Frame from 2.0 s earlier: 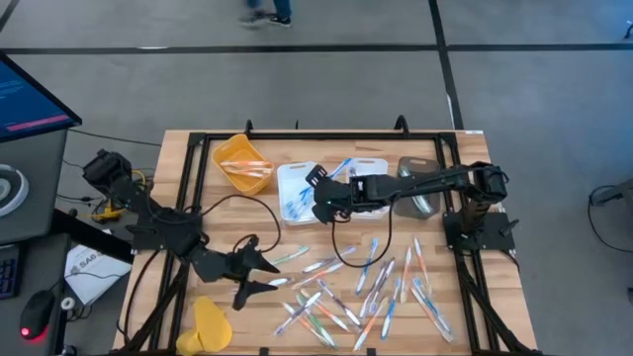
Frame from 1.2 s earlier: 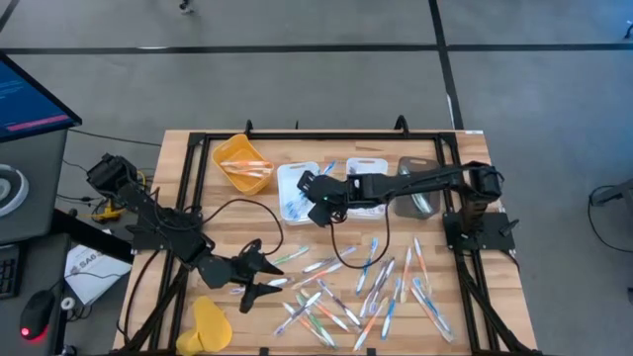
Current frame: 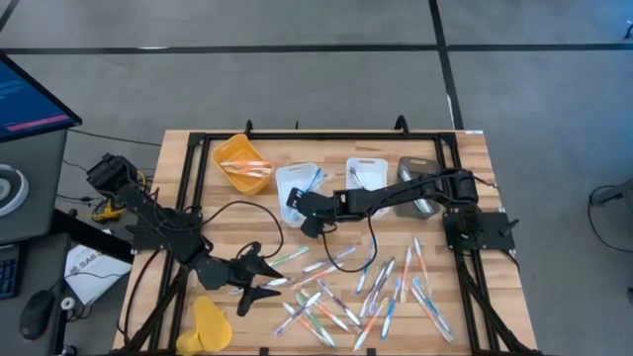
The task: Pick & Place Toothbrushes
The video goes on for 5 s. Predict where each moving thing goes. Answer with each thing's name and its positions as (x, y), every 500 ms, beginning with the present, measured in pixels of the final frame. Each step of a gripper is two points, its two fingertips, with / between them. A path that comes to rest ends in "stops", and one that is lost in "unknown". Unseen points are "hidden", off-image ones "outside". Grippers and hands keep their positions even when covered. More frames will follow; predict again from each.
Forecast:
robot's right gripper: (297, 205)/(296, 204) (296, 204)/(293, 202) (293, 206)/(291, 204) (292, 204)/(290, 202) (293, 204)/(291, 202) (293, 205)/(290, 203) (298, 201)/(295, 200) (301, 201)/(296, 199) (304, 198)/(298, 192) (352, 230)/(350, 219) (367, 287)/(366, 274)

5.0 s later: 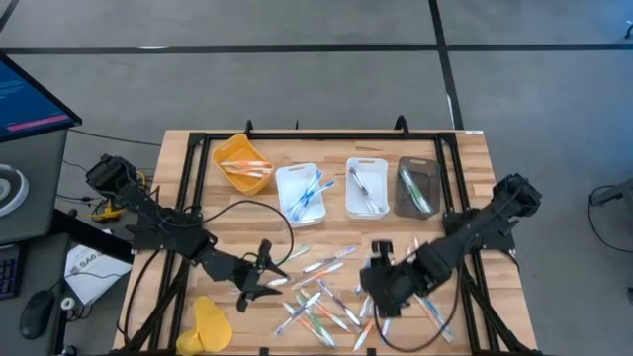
orange toothbrush: (422, 264) (422, 264) (422, 264) (422, 264) hidden hidden hidden hidden (396, 261) (369, 256) (349, 256)
robot's left gripper: (289, 276)/(283, 292) (302, 256)/(296, 270) (306, 249)/(299, 263) (304, 255)/(295, 268) (304, 255)/(295, 268) (304, 254)/(295, 268) (304, 255)/(295, 268) (304, 254)/(295, 268) (304, 254)/(295, 268) (311, 253)/(303, 269) (326, 245)/(320, 262)
robot's right gripper: (367, 287)/(366, 274) (389, 290)/(389, 280) (418, 271)/(422, 265) (421, 270)/(426, 266) (420, 261)/(424, 257) (418, 259)/(423, 255) (420, 259)/(422, 257) (422, 255)/(423, 255) (407, 256)/(407, 256) (363, 260)/(363, 260) (339, 263)/(339, 262)

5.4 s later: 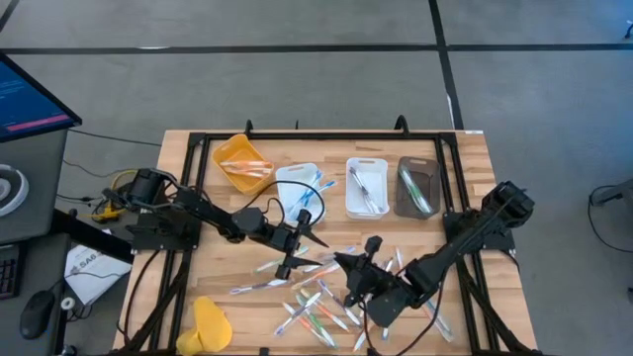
orange toothbrush: (333, 256) (330, 253) (324, 246) (305, 218) (286, 190) (272, 176) (261, 170) (252, 169) (249, 170) stops
robot's left gripper: (329, 248)/(323, 265) (329, 248)/(324, 263) (328, 252)/(327, 254) (328, 252)/(328, 253) (301, 205)/(301, 207) (266, 156)/(267, 158) (255, 157)/(255, 158) (253, 167)/(253, 168) (252, 167)/(251, 171) (250, 165)/(250, 170) (251, 162)/(251, 169)
robot's right gripper: (334, 254)/(334, 254) (331, 248)/(331, 247) (330, 251)/(330, 249) (334, 266)/(337, 253) (343, 278)/(345, 268) (342, 271)/(345, 261) stops

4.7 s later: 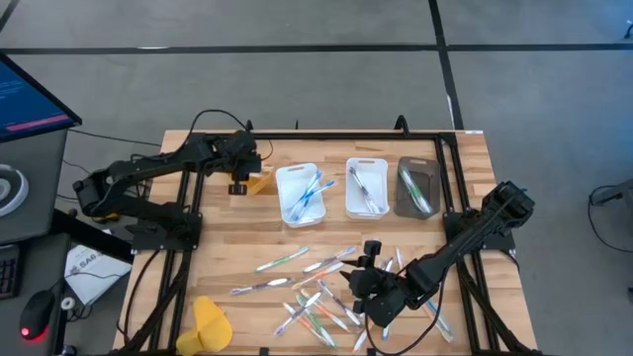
robot's left gripper: (250, 164)/(250, 171) (264, 181)/(264, 189) (292, 218)/(290, 227) stops
robot's right gripper: (340, 271)/(342, 262) (357, 287)/(357, 278) (393, 305)/(396, 297) (411, 284)/(416, 277) (404, 277)/(409, 271) (398, 274)/(403, 268) (396, 268)/(402, 262) (400, 267)/(406, 261) (399, 266)/(404, 260) (398, 269)/(405, 263) (405, 272)/(415, 262)

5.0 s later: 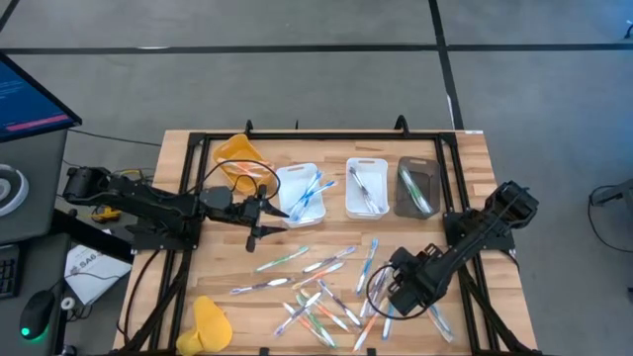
robot's right gripper: (405, 272)/(415, 262) (405, 277)/(413, 265) (423, 250)/(433, 239) (423, 250)/(433, 239) (405, 245)/(414, 234) (403, 256)/(411, 245) (400, 260)/(407, 248) (400, 261)/(407, 249) (399, 261)/(406, 249) (399, 261)/(406, 250) (400, 269)/(407, 257)

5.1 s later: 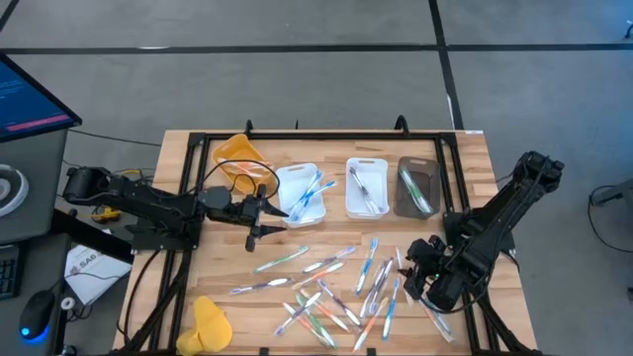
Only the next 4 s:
orange toothbrush: (403, 275) (403, 275) (403, 275) (403, 275) hidden hidden hidden hidden (388, 275)
orange toothbrush: (430, 314) (430, 314) (430, 314) (430, 314) (430, 314) (432, 311) (441, 300) stops
blue toothbrush: (430, 305) (430, 305) (430, 305) (430, 305) (430, 305) (434, 303) (449, 299) stops
robot's right gripper: (399, 270)/(406, 258) (403, 271)/(411, 260) (401, 272)/(410, 262) (400, 271)/(410, 262) (398, 270)/(409, 261) (400, 269)/(404, 265) (400, 269)/(401, 268) (409, 259)/(410, 259) (390, 250)/(390, 250)

